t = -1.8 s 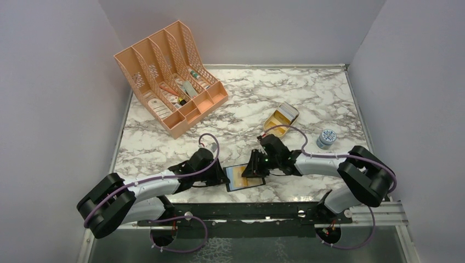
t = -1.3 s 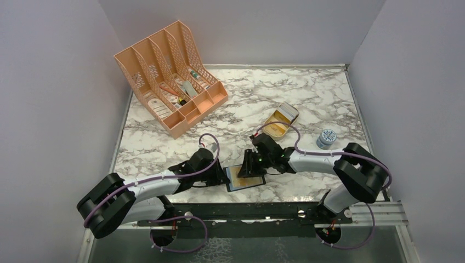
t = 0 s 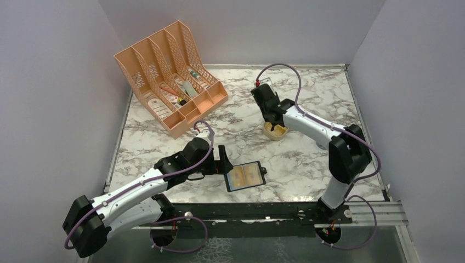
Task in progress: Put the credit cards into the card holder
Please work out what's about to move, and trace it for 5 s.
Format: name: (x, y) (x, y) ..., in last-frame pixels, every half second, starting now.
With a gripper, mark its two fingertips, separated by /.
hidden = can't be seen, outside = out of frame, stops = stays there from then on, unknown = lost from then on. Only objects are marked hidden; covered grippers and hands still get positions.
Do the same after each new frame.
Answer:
gold credit card: (277, 126) (278, 126) (278, 126) (278, 126) (278, 126) (278, 126) (278, 126) (278, 124) (266, 128) (248, 147) (246, 157)
robot's left gripper: (213, 166)/(232, 166) (212, 167)/(231, 168) (212, 168)/(231, 168) (212, 169)/(230, 169) (212, 169)/(230, 169) (212, 169)/(231, 169) (213, 169)/(232, 169) (216, 169)/(233, 169) (227, 164)/(239, 161) (237, 158)/(241, 156) (240, 154)/(240, 154)
robot's right gripper: (270, 114)/(277, 112) (282, 115)/(289, 112) (283, 115)/(290, 111) (283, 115)/(290, 111) (284, 116)/(289, 113) (286, 115)/(289, 113) (288, 114)/(289, 113) (284, 113)/(285, 113) (267, 128)/(268, 128) (254, 149)/(255, 149) (252, 157)/(252, 157)

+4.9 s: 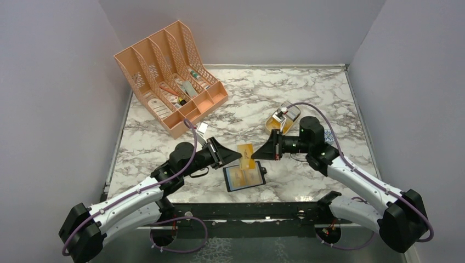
gold credit card: (246, 156) (245, 161) (239, 169) (240, 174) stops
robot's left gripper: (240, 155)/(241, 154) (240, 156)/(240, 156) (235, 165)/(235, 165) (236, 170)/(236, 170) stops
robot's right gripper: (252, 156)/(252, 156) (251, 159)/(253, 159) (256, 164)/(262, 164) (260, 171)/(266, 171) (258, 176)/(262, 175) (256, 169)/(265, 167) (257, 169)/(267, 167) (260, 170)/(265, 168) (261, 173)/(265, 172) stops

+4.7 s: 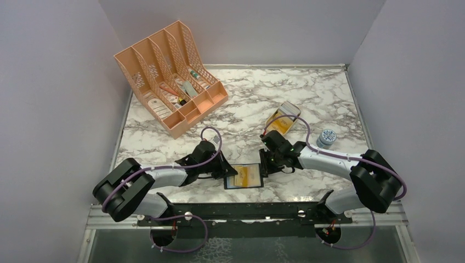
gold credit card: (242, 176) (242, 176) (242, 175) (242, 175) (241, 175) (239, 176) (237, 176) (234, 176) stops
robot's left gripper: (237, 172)/(237, 172) (237, 172)/(237, 172) (237, 170)/(237, 170) (237, 171)/(238, 171) (237, 172)/(242, 169) (233, 170)/(241, 167) (239, 172)/(246, 169) (243, 174)/(251, 171) (242, 174)/(251, 171) (230, 165)/(241, 162) (224, 169)/(236, 165)
robot's right gripper: (261, 173)/(265, 173) (261, 174)/(265, 173) (261, 174)/(264, 174) (261, 175)/(264, 174) (261, 175)/(264, 174) (260, 174)/(262, 174) (259, 174)/(262, 174) (258, 174)/(261, 173) (258, 172)/(263, 172) (255, 168)/(260, 167) (252, 163)/(259, 162)

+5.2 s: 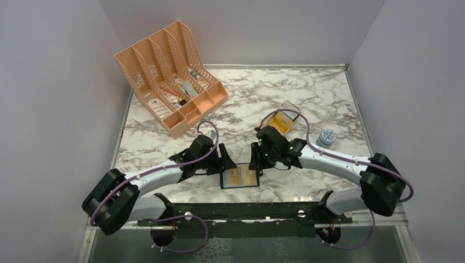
gold credit card: (232, 176) (234, 176) (237, 175) (241, 175) (247, 175) stops
robot's left gripper: (225, 170)/(236, 166) (226, 169)/(236, 165) (230, 170)/(239, 166) (235, 167)/(242, 163) (244, 168)/(251, 165) (245, 168)/(253, 164) (242, 168)/(254, 165) (225, 155)/(242, 156) (209, 151)/(229, 154) (205, 150)/(225, 153) (205, 150)/(225, 153)
robot's right gripper: (250, 168)/(255, 167) (250, 173)/(255, 173) (251, 174)/(254, 174) (249, 174)/(254, 173) (255, 168)/(261, 167) (265, 157)/(272, 157) (265, 136)/(273, 135) (273, 115)/(283, 112) (282, 119)/(294, 112) (286, 118)/(296, 112) (288, 115)/(294, 111)

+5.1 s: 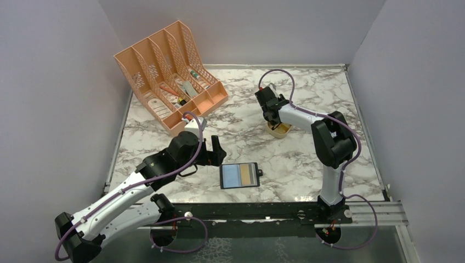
gold credit card: (279, 126) (280, 124) hidden (253, 153) (247, 169) (245, 173) (244, 174) stops
beige oval card tray: (282, 121) (286, 116) (287, 113) stops
robot's left gripper: (205, 150)/(225, 153) (206, 156)/(226, 157) (214, 166)/(223, 166) (225, 172)/(225, 172) (224, 176)/(224, 176) (224, 176)/(224, 176) (223, 177)/(223, 177) (223, 177)/(223, 177) (222, 177)/(222, 177) stops
robot's right gripper: (288, 115)/(293, 111) (286, 114)/(286, 114) (272, 125)/(272, 124) (256, 155)/(257, 155) (250, 170)/(250, 170) (249, 175)/(249, 175) (248, 175)/(248, 175) (246, 175)/(246, 176) stops

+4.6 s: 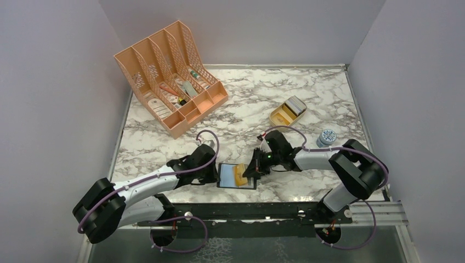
robot's right gripper: (243, 176)/(244, 176) (243, 176)/(244, 177) (242, 177)/(243, 177) (243, 176)/(243, 176) (243, 176)/(244, 176) (242, 175)/(243, 175) (239, 178)/(242, 179) (240, 174)/(247, 175) (232, 175)/(239, 176) stops

